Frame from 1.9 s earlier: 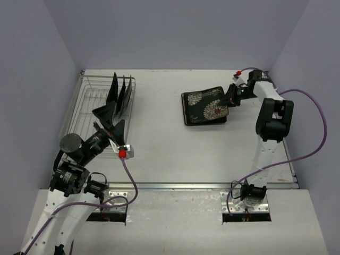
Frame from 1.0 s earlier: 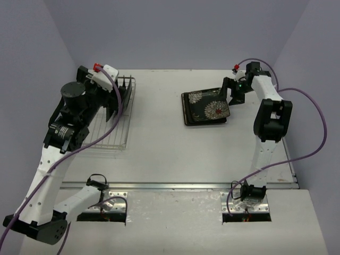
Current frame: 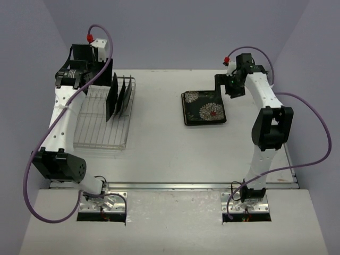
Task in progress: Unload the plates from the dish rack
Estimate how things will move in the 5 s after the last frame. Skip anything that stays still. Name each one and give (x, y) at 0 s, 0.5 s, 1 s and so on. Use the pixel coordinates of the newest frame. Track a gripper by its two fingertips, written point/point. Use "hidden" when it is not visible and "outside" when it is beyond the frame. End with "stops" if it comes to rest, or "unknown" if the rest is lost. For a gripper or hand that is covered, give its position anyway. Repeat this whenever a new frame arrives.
black floral square plate: (112, 97) (112, 97) (109, 96) (109, 83) (143, 102) (154, 137) (159, 137) (176, 122) (208, 99) (206, 103) (207, 104)
robot's left gripper: (98, 78)/(109, 80) (107, 89)/(114, 90) (113, 94)/(114, 94) (106, 77)/(107, 77) (136, 102)/(136, 103) (148, 142)/(148, 142) (152, 142)/(152, 142) (152, 132)/(148, 138) (133, 101)/(134, 112) (108, 66)/(127, 85) (107, 75)/(128, 91)
robot's right gripper: (214, 98)/(230, 97) (219, 91)/(236, 89) (217, 98)/(233, 97) (214, 98)/(229, 98) (208, 89)/(220, 89) (186, 107)/(194, 107) (166, 130)/(174, 129) (180, 119)/(180, 119) (220, 96)/(220, 96) (215, 103)/(215, 103) (212, 101)/(217, 106)

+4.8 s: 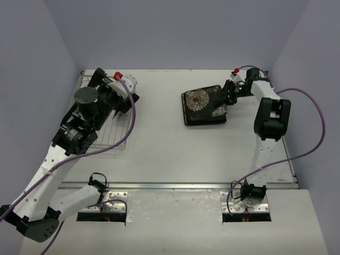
robot's left gripper: (108, 74)/(128, 90) (105, 77)/(127, 91) (108, 77)/(130, 88) (99, 71)/(118, 78) (114, 82)/(121, 84) (114, 87)/(120, 88) (109, 74)/(116, 76) (116, 86)/(122, 88) (117, 92)/(122, 93) (121, 95)/(125, 96) (120, 96)/(122, 96)
robot's right gripper: (213, 100)/(216, 103) (211, 100)/(219, 105) (210, 103)/(226, 103) (214, 97)/(230, 97) (218, 93)/(235, 92) (217, 99)/(234, 98) (216, 99)/(233, 99) (216, 99)/(232, 99) (215, 100)/(232, 100) stops

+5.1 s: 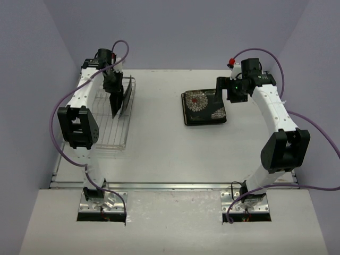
teal square plate: (117, 96) (109, 88) (126, 103) (145, 119) (164, 136) (164, 136) (183, 118) (198, 107) (209, 101) (207, 103) (207, 104)
robot's left gripper: (120, 95)/(121, 95) (111, 86)/(112, 86) (118, 72)/(119, 73) (149, 134)/(149, 135) (157, 140)/(156, 140) (157, 140)/(156, 141) (157, 127)/(152, 132) (144, 99)/(145, 111) (138, 95)/(142, 110) (130, 82)/(141, 100) (125, 75)/(144, 91)
robot's right gripper: (214, 101)/(230, 102) (213, 101)/(229, 101) (211, 96)/(227, 97) (204, 95)/(215, 96) (178, 121)/(186, 121) (177, 129)/(177, 129) (197, 113)/(197, 113) (226, 97)/(226, 97) (222, 102)/(222, 102) (217, 101)/(220, 107) (213, 102)/(226, 104)

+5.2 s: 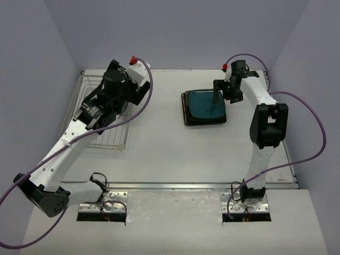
teal square plate: (126, 97) (126, 97) (126, 97) (122, 92) (112, 80) (124, 90) (155, 117) (167, 123) (169, 117) (166, 116) (166, 116)
robot's left gripper: (117, 73)/(137, 87) (127, 82)/(135, 86) (128, 93)/(131, 94) (125, 94)/(126, 94) (113, 78)/(114, 78) (137, 87)/(137, 87) (162, 127)/(162, 127) (169, 141)/(169, 141) (171, 133)/(171, 134) stops
robot's right gripper: (214, 102)/(230, 103) (218, 95)/(235, 94) (215, 108)/(231, 108) (214, 108)/(230, 109) (213, 104)/(228, 105) (211, 98)/(224, 101) (211, 92)/(222, 95) (199, 103)/(206, 105) (187, 121)/(193, 124) (197, 102)/(201, 107) (183, 111)/(185, 116)

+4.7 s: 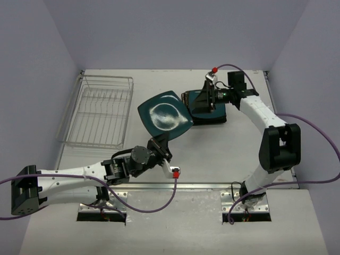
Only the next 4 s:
teal square plate: (165, 116) (167, 116) (192, 105) (209, 99) (209, 100) (208, 101) stops
robot's left gripper: (169, 133)/(169, 133) (171, 132)/(171, 132) (170, 113)/(169, 127) (135, 74)/(152, 92) (128, 89)/(146, 103) (126, 92)/(144, 105) (122, 91)/(142, 105) (114, 95)/(133, 102) (108, 106)/(127, 110)
robot's right gripper: (189, 106)/(192, 112) (183, 114)/(183, 115) (204, 104)/(204, 104) (224, 99)/(224, 99) (223, 100)/(223, 100) (218, 102)/(222, 107) (213, 99)/(226, 102) (219, 94)/(236, 93) (223, 128)/(241, 125)

